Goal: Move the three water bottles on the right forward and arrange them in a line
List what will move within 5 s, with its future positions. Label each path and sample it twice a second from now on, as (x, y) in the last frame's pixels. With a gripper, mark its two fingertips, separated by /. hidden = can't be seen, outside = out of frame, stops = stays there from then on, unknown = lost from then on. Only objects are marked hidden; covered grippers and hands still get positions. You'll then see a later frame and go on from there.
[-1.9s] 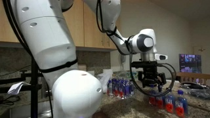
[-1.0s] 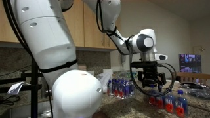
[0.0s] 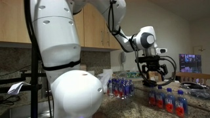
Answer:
gripper: (163, 81)/(149, 79) (164, 82)/(152, 81) (164, 82)/(151, 81) (163, 83)/(152, 83) (164, 85)/(153, 85) (164, 86)/(153, 85) (166, 86)/(154, 85) (167, 86)/(155, 85) (169, 88)/(157, 87) (166, 91)/(160, 90) (166, 90)/(158, 89)

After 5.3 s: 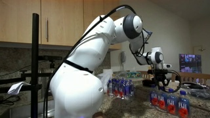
Fiji water bottle: (162, 99) (162, 99) (158, 98) (143, 99) (129, 99) (123, 98) stops
gripper: (165, 90)/(160, 90) (165, 91)/(160, 90) (162, 87)/(158, 87) (146, 88)/(142, 88) (129, 91)/(126, 90) (124, 90)/(121, 89) stops

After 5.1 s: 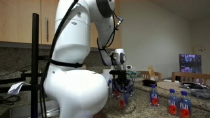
gripper: (125, 90)/(122, 90) (127, 93)/(120, 92) (127, 94)/(119, 92) (127, 92)/(119, 90) (130, 81)/(122, 80) (152, 76)/(142, 75) (185, 76)/(169, 76) (181, 86)/(166, 85) (179, 89)/(164, 87) (178, 92)/(164, 90) (176, 92)/(165, 91)

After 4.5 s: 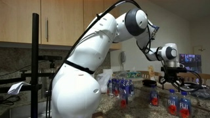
Fiji water bottle: (173, 103) (173, 103) (172, 103) (166, 100) (160, 97) (144, 100) (135, 101) (131, 100) stops
gripper: (178, 92)/(164, 90) (176, 92)/(164, 90) (176, 93)/(170, 92) (176, 93)/(170, 92) (167, 87)/(162, 86) (144, 92)/(140, 91) (136, 92)/(133, 91) (132, 92)/(129, 91) stops

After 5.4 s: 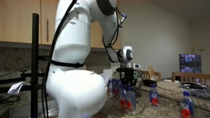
Fiji water bottle: (131, 100) (129, 99) (128, 99) (128, 99) (127, 99) (126, 99) (126, 99) stops
gripper: (132, 91)/(128, 90) (131, 91)/(127, 90) (129, 91)/(126, 90) (129, 91)/(125, 90) (128, 91)/(125, 90) (128, 91)/(124, 90) (126, 91)/(123, 91) stops

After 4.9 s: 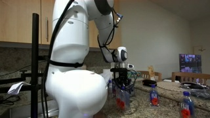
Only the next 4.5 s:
gripper: (126, 91)/(122, 90) (126, 91)/(122, 90) (126, 91)/(123, 90) (127, 90)/(124, 90) (127, 90)/(124, 90) (127, 90)/(124, 90) (127, 90)/(124, 90) (128, 91)/(123, 90) (130, 91)/(121, 89) (132, 75)/(123, 75)

